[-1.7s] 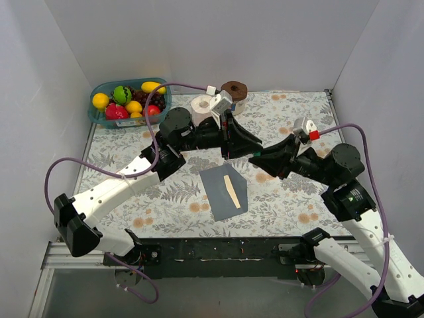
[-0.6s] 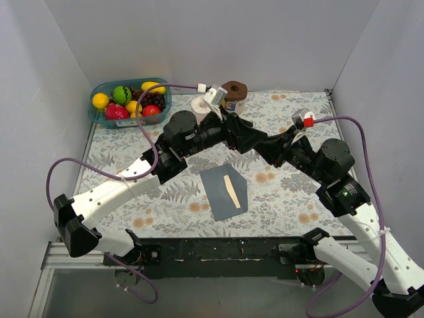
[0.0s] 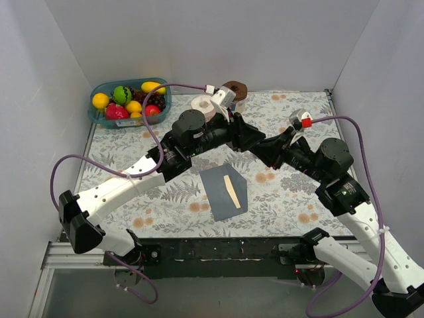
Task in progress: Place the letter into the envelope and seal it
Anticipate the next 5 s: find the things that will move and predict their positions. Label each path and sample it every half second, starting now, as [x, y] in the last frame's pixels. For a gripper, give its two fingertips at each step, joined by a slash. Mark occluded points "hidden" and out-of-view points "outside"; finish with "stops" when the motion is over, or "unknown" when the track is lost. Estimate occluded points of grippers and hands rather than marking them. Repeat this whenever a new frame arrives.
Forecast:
robot's left gripper: [258, 130]/[265, 134] [262, 136]/[264, 139] [261, 144]/[266, 165] [247, 123]/[259, 138] [254, 129]/[267, 138] [254, 129]/[263, 135] [258, 130]/[262, 132] [258, 132]/[262, 134] [263, 144]/[264, 149] [252, 130]/[263, 144] [254, 122]/[266, 128]
robot's right gripper: [249, 146]/[252, 143] [247, 150]/[249, 147] [251, 144]/[253, 141] [251, 144]/[254, 141] [249, 146]/[252, 143] [246, 147]/[248, 144] [245, 147]/[248, 144] [245, 147]/[248, 144] [245, 160]/[246, 155] [248, 147]/[251, 143] [249, 145]/[251, 142]

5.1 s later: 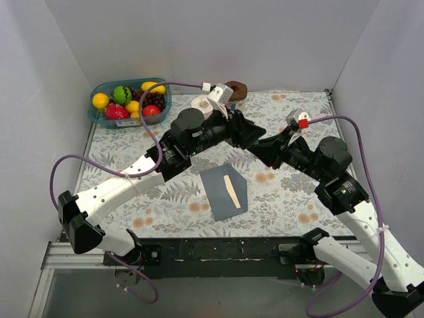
green and white glue stick: [256, 145] hidden [256, 144] [253, 154] [255, 155] [270, 148] [284, 142] [271, 139] [260, 145] [251, 150] [248, 153]
robot's left gripper: [254, 123]/[265, 129] [258, 128]/[267, 133] [261, 131]/[264, 133] [265, 145]/[266, 158] [254, 135]/[257, 158] [239, 121]/[246, 142] [238, 120]/[246, 140] [233, 118]/[245, 132] [225, 122]/[246, 128] [231, 128]/[253, 137] [231, 128]/[253, 140]
robot's right gripper: [249, 145]/[252, 142] [249, 144]/[252, 141] [249, 144]/[252, 141] [246, 163]/[247, 158] [246, 153]/[248, 149] [278, 138]/[280, 137] [278, 138]/[279, 139] [270, 133]/[272, 134] [252, 147]/[255, 144] [242, 152]/[244, 149] [241, 155]/[243, 152]

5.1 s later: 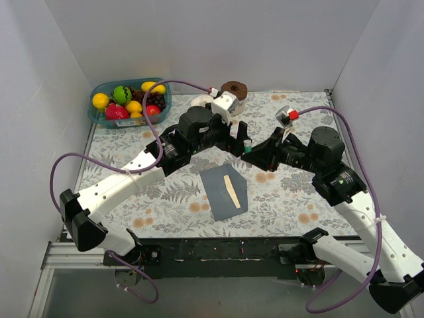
green and white glue stick: [248, 153] [248, 157] [247, 158] [246, 158] [249, 163] [259, 165] [258, 169] [254, 172] [254, 174] [253, 178] [252, 180]
robot's left gripper: [231, 128]/[253, 142] [234, 132]/[253, 148] [233, 135]/[252, 151] [228, 132]/[249, 149] [199, 143]/[221, 156] [195, 169]/[215, 183] [196, 177]/[213, 191] [198, 188]/[213, 205] [204, 182]/[218, 201] [207, 185]/[220, 204] [212, 187]/[225, 205]
robot's right gripper: [240, 156]/[242, 153] [240, 159]/[242, 156] [239, 161]/[240, 158] [239, 160]/[241, 157] [244, 164]/[246, 162] [254, 164]/[257, 162] [252, 170]/[255, 168] [249, 173]/[252, 171] [249, 176]/[252, 174] [248, 179]/[251, 177] [246, 178]/[249, 176]

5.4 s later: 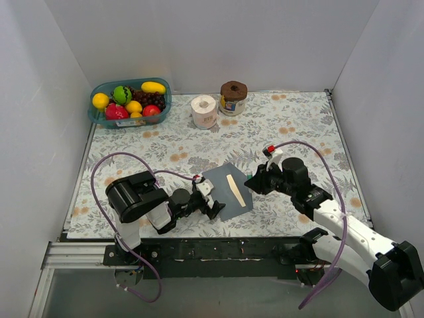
green and white glue stick: [250, 182] [242, 180] [239, 179] [239, 181] [233, 187] [232, 200] [228, 209] [226, 210] [226, 211] hidden hidden
robot's right gripper: [245, 182]/[248, 181] [238, 180]/[241, 178] [232, 176]/[235, 174] [234, 179]/[236, 175] [229, 197]/[231, 194] [228, 209]/[230, 207] [225, 211]/[226, 210] [222, 213]/[223, 212] [220, 216]/[222, 215] [227, 203]/[229, 201] [235, 181]/[238, 179]

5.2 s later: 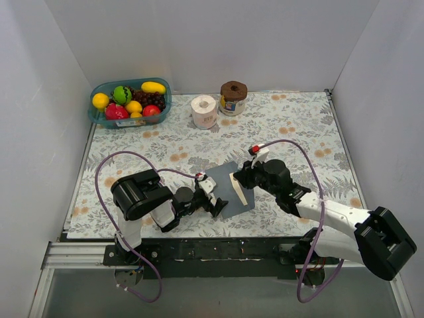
robot's right gripper: [234, 173]/[237, 172] [229, 180]/[232, 178] [229, 175]/[232, 173] [227, 172]/[231, 170] [227, 174]/[230, 172] [226, 175]/[229, 173] [226, 178]/[229, 176] stops

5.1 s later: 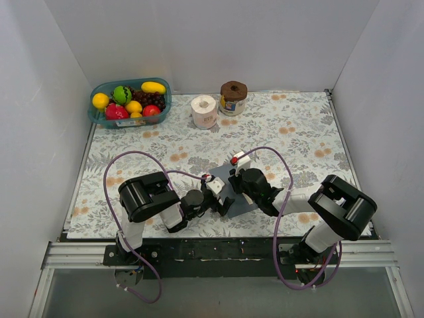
robot's right gripper: [229, 178]/[233, 176] [231, 178]/[235, 176] [229, 180]/[232, 178] [235, 181]/[238, 179] [230, 185]/[233, 183] [234, 184]/[238, 183] [236, 185]/[240, 183] [232, 189]/[236, 187] [237, 189]/[240, 189] [241, 191]/[245, 191] [237, 194]/[241, 193]

